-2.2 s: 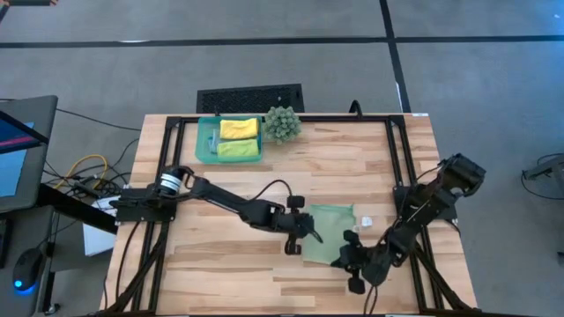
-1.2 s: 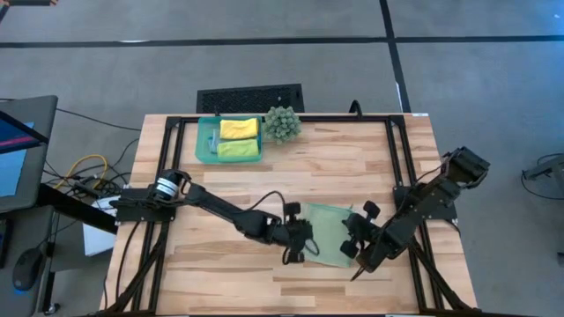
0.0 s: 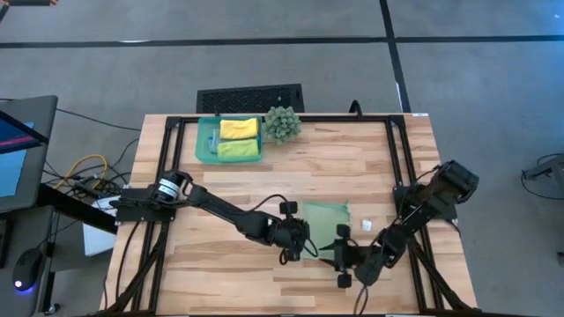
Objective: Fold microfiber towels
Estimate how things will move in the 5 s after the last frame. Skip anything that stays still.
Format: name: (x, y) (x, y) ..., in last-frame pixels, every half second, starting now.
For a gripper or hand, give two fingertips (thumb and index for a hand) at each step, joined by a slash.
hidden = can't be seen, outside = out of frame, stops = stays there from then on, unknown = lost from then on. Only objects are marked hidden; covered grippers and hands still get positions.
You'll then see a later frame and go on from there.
pale green microfiber towel: (325, 232) (325, 242) (324, 252) (323, 262) (322, 265) (317, 262) (317, 259) stops
robot's left gripper: (304, 226)/(304, 228) (298, 230)/(298, 232) (297, 217)/(297, 219) (294, 230)/(294, 233) (302, 253)/(301, 255) (296, 261)/(295, 264) (286, 246)/(286, 248) (288, 248)/(287, 250) (288, 247)/(287, 250) (287, 247)/(286, 249) (281, 243)/(280, 245)
robot's right gripper: (320, 258)/(320, 249) (313, 262)/(312, 252) (315, 265)/(315, 263) (323, 289)/(322, 287) (323, 293)/(322, 291) (318, 265)/(318, 264) (314, 256)/(314, 255) (309, 243)/(309, 242) (305, 244)/(306, 238) (304, 244)/(304, 234) (293, 252)/(293, 251)

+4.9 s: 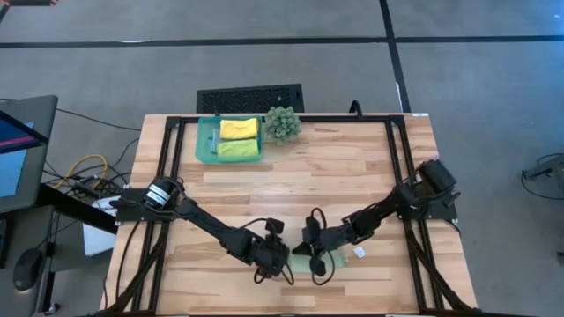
pale green microfiber towel: (317, 258) (318, 257) (319, 255) (319, 254) (319, 254) (318, 256) (316, 257) (314, 257) (317, 267) (303, 258) (281, 220)
robot's left gripper: (285, 246)/(285, 248) (288, 246)/(288, 248) (291, 243)/(291, 245) (299, 247)/(299, 249) (288, 241)/(288, 243) (298, 249)/(298, 252) (291, 261)/(291, 264) (284, 246)/(284, 248) (237, 241)/(238, 243) (223, 260)/(224, 262) (214, 265)/(215, 268)
robot's right gripper: (293, 252)/(293, 251) (292, 245)/(292, 244) (326, 246)/(327, 245) (329, 249)/(329, 247) (327, 240)/(328, 238) (320, 238)/(322, 234) (313, 249)/(313, 234) (315, 254)/(315, 243) (315, 259)/(315, 258) (302, 256)/(302, 254) (277, 207)/(277, 205)

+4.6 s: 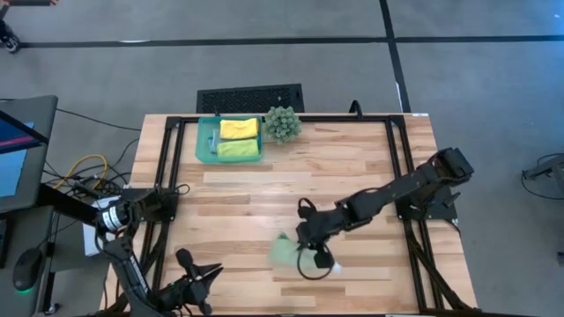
pale green microfiber towel: (300, 255) (277, 211) (254, 166) (237, 132) (242, 140) stops
robot's left gripper: (221, 262)/(223, 265) (211, 265)/(212, 268) (206, 264)/(207, 267) (213, 260)/(214, 263) (223, 249)/(225, 252) (225, 247)/(226, 250) (235, 228)/(237, 231) (233, 192)/(233, 192) (239, 157)/(239, 157) (233, 138)/(233, 138) (243, 130)/(243, 130)
robot's right gripper: (299, 251)/(299, 249) (271, 191)/(271, 189) (238, 134)/(238, 132) (242, 127)/(241, 126) (252, 141)/(251, 140) (249, 139)/(247, 134) (241, 129)/(239, 116) (271, 120)/(269, 115) (284, 134)/(284, 133) (291, 159)/(291, 157) (292, 169)/(292, 167)

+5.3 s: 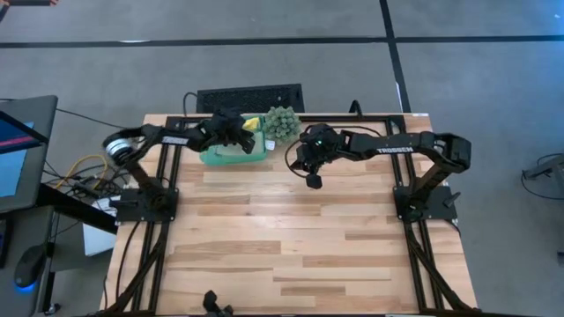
hand on the right: outside outside outside outside outside outside outside outside (517, 231)/(524, 246) (537, 74)/(534, 85) (538, 61)/(537, 70)
robot's left gripper: (252, 133)/(252, 133) (254, 131)/(254, 131) (229, 135)/(229, 135) (224, 135)/(224, 135) (225, 140)/(225, 140) (227, 126)/(227, 126) (236, 144)/(236, 144) (241, 165)/(241, 165) (238, 165)/(238, 165) (236, 158)/(236, 158) (217, 157)/(217, 157)
robot's right gripper: (291, 169)/(291, 168) (291, 169)/(291, 168) (289, 166)/(289, 165) (290, 162)/(290, 161) (291, 159)/(291, 158) (296, 154)/(296, 153) (296, 157)/(297, 156) (333, 158)/(333, 157) (354, 168)/(354, 167) (353, 182)/(353, 181) (353, 185)/(353, 184)

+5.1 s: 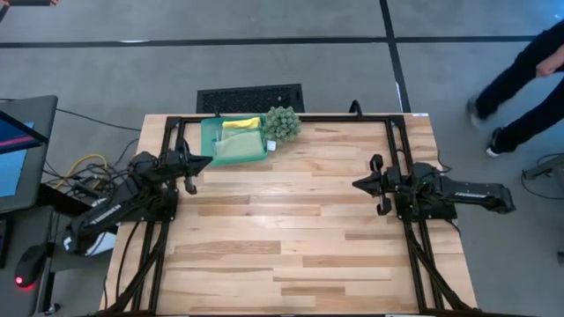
robot's left gripper: (214, 158)/(214, 158) (216, 168)/(216, 168) (217, 171)/(217, 171) (217, 166)/(217, 166) (216, 163)/(216, 163) (218, 164)/(218, 164) (221, 175)/(221, 175) (222, 182)/(222, 182) (222, 184)/(222, 184) (222, 187)/(222, 187) (222, 189)/(222, 189)

